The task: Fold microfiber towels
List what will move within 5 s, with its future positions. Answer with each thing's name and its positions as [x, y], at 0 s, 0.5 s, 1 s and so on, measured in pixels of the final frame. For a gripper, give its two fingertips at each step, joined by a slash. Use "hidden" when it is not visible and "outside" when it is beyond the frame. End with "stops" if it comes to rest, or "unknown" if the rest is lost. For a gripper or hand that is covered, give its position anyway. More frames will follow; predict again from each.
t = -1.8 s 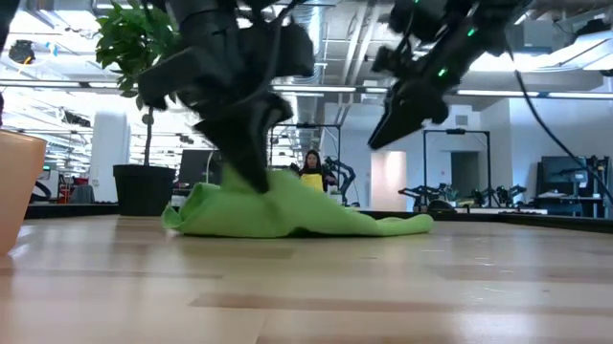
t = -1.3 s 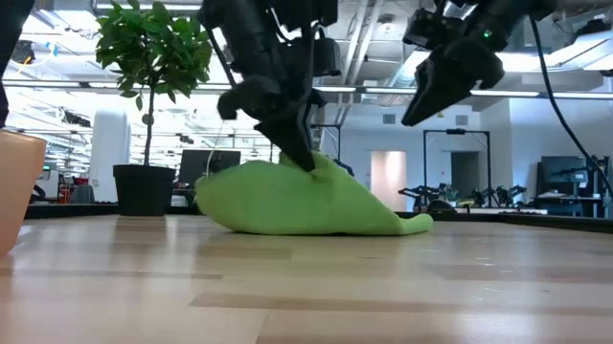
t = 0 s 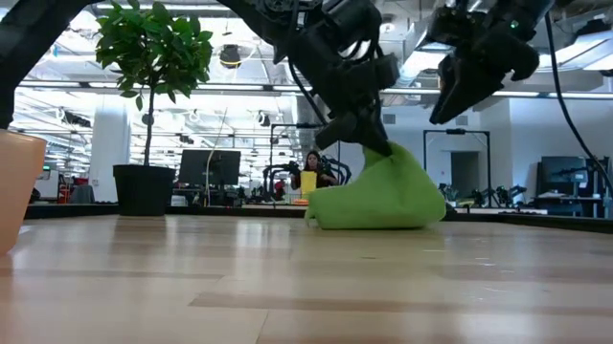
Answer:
green microfiber towel: [383, 193] [383, 192] [383, 197] [385, 206] [383, 209] stops
robot's left gripper: [389, 153]/[389, 153] [386, 151]/[386, 151] [382, 158]/[382, 158] [384, 185]/[384, 186] [387, 166]/[387, 174] [350, 174]/[349, 173] [335, 198]/[335, 203] [346, 186]/[347, 191] [335, 197]/[336, 204] [321, 183]/[322, 189] [349, 183]/[347, 189]

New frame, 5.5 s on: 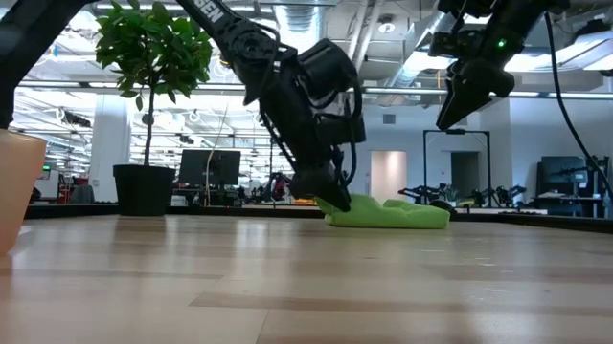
green microfiber towel: [383, 212] [382, 213] [382, 213] [381, 213] [370, 214] [320, 211] [227, 202] [138, 182] [62, 156] [34, 131] [14, 124]
robot's left gripper: [349, 202]/[348, 209] [345, 207]/[345, 213] [346, 216]/[345, 224] [344, 221]/[344, 229] [336, 229]/[336, 229] [289, 213]/[289, 213] [183, 182]/[183, 182] [70, 143]/[70, 143] outside outside outside
robot's right gripper: [441, 128]/[439, 125] [441, 128]/[438, 125] [441, 129]/[439, 125] [441, 129]/[439, 125] [441, 129]/[439, 125] [439, 127]/[437, 124] [416, 113]/[410, 114] [385, 78]/[376, 82] [390, 51]/[378, 61] [385, 40]/[374, 51] [385, 41]/[374, 52]

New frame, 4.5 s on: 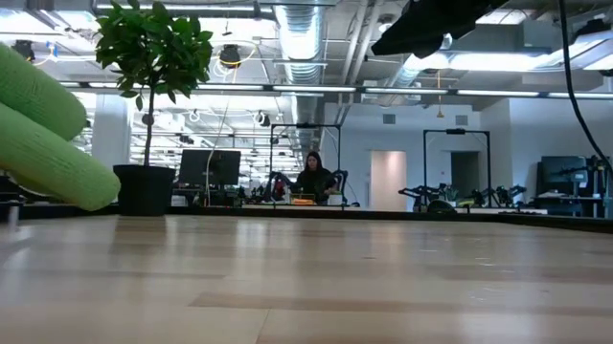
green microfiber towel: [34, 131] [14, 124] hidden hidden hidden hidden hidden hidden [5, 193] stops
orange plastic bin: hidden hidden [1, 122] [1, 122] [1, 122] [1, 122] [1, 122] [13, 163] [29, 191] [35, 191] [35, 191]
robot's left gripper: outside outside outside outside outside outside outside outside outside outside [106, 14]/[105, 14]
robot's right gripper: [385, 40]/[374, 51] [385, 41]/[374, 52] [379, 49]/[370, 58] [379, 49]/[370, 58] [379, 48]/[370, 58] [380, 50]/[371, 59] [381, 51]/[372, 60] [381, 52]/[372, 60] [381, 52]/[372, 60] [384, 49]/[373, 57] [424, 1]/[421, 3]

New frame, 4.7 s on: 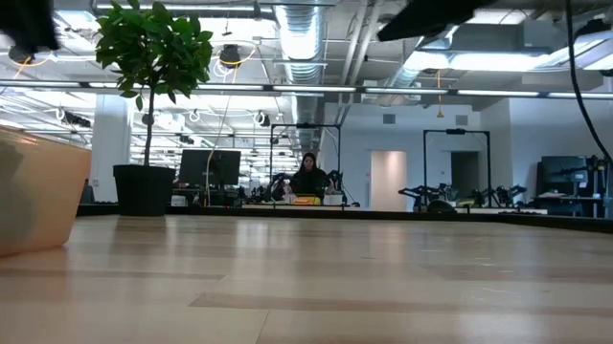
robot's left gripper: [44, 49]/[22, 52] [117, 11]/[117, 11] outside outside [101, 15]/[101, 15] [108, 43]/[108, 43] stops
robot's right gripper: [385, 32]/[377, 38] outside outside [498, 6]/[497, 7] [511, 40]/[509, 41] [524, 63]/[522, 65] [508, 78]/[504, 78] stops

